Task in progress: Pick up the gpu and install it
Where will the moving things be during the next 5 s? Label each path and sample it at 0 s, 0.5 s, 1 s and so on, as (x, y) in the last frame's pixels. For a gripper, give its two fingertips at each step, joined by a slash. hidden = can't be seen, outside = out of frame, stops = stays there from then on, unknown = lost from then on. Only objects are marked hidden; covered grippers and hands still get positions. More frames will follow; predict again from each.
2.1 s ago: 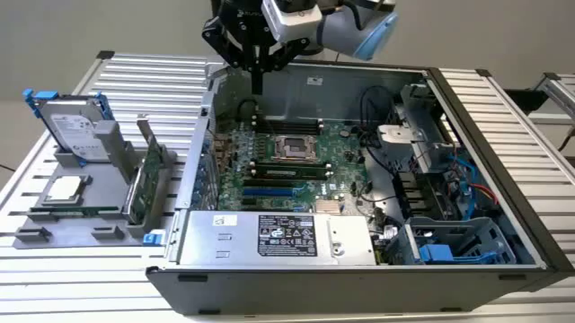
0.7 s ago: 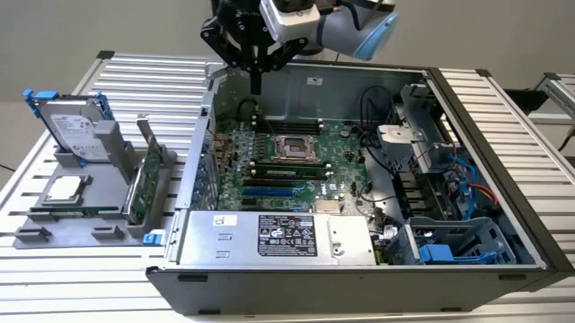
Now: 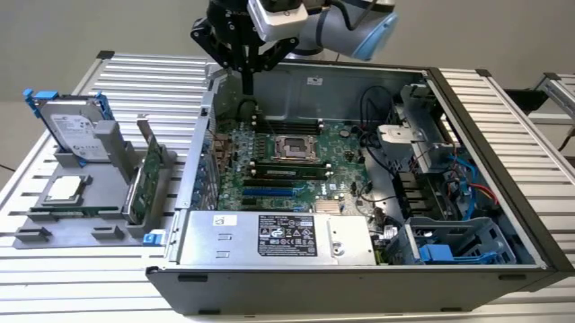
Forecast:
gripper: (250, 89)/(250, 89) (245, 90)/(245, 90) (239, 90)/(239, 90) (233, 90)/(233, 90) (225, 91)/(225, 91) (218, 91)/(218, 91) (210, 91)/(210, 91) (202, 91)/(202, 91) (194, 92)/(194, 92) (187, 92)/(187, 92) (179, 92)/(179, 92)

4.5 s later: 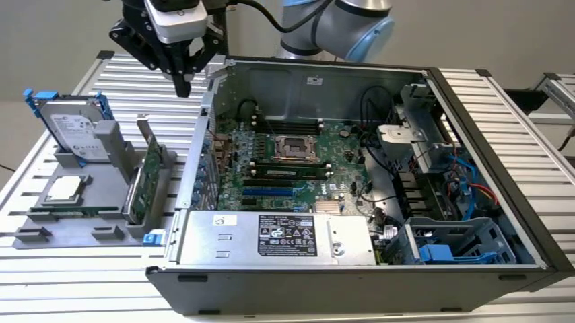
gripper: (187, 92)/(187, 92) (179, 92)/(179, 92) (171, 93)/(171, 93) (164, 93)/(164, 93) (157, 93)/(157, 93) (150, 93)/(150, 93) (142, 93)/(142, 93) (135, 93)/(135, 93) (126, 93)/(126, 93) (118, 93)/(118, 93) (111, 93)/(111, 93)

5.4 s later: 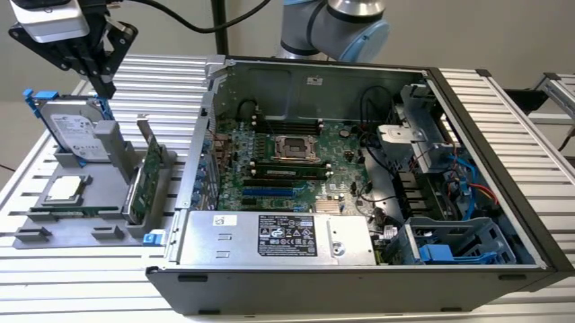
gripper: (110, 93)/(110, 93) (111, 93)/(111, 93) (113, 95)/(113, 95) (111, 99)/(111, 99) (108, 104)/(108, 104) (106, 108)/(106, 108) (103, 113)/(103, 113) (101, 117)/(101, 117) (98, 122)/(98, 122) (96, 126)/(96, 126) (94, 130)/(94, 130)

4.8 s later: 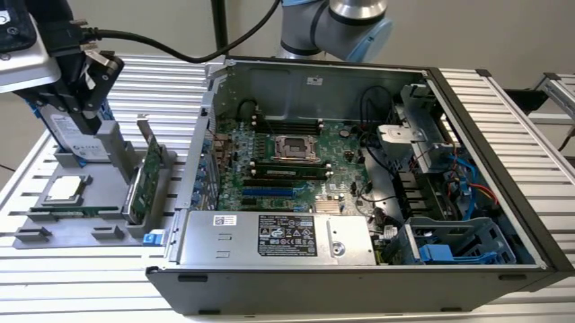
gripper: (95, 128)/(95, 128) (93, 131)/(93, 131) (92, 134)/(92, 134) (91, 135)/(91, 135) (91, 135)/(91, 135) (91, 135)/(91, 135) (91, 136)/(91, 136) (124, 130)/(46, 126) stops

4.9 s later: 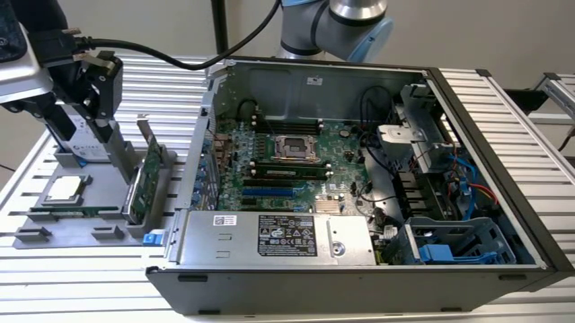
gripper: (124, 130)/(46, 126) (125, 130)/(46, 126) (125, 131)/(47, 128) (126, 133)/(49, 130) (127, 136)/(51, 132) (129, 138)/(53, 135) (130, 141)/(56, 138) (132, 143)/(58, 140) (134, 145)/(61, 142) (135, 148)/(64, 144) (137, 150)/(66, 147)

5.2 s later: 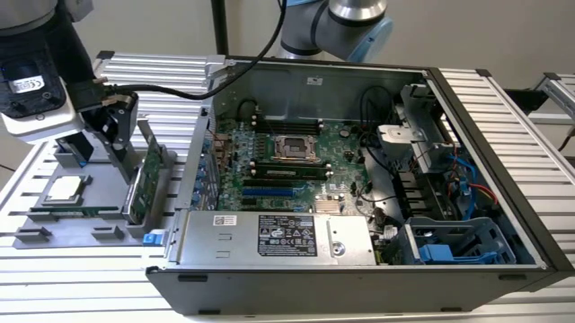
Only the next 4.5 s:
gripper: (138, 151)/(67, 148) (139, 154)/(70, 151) (141, 156)/(72, 153) (143, 159)/(75, 156) (145, 161)/(79, 159) (147, 160)/(83, 158) (150, 160)/(86, 157) (152, 160)/(90, 158) (154, 161)/(93, 158) (156, 161)/(96, 159)

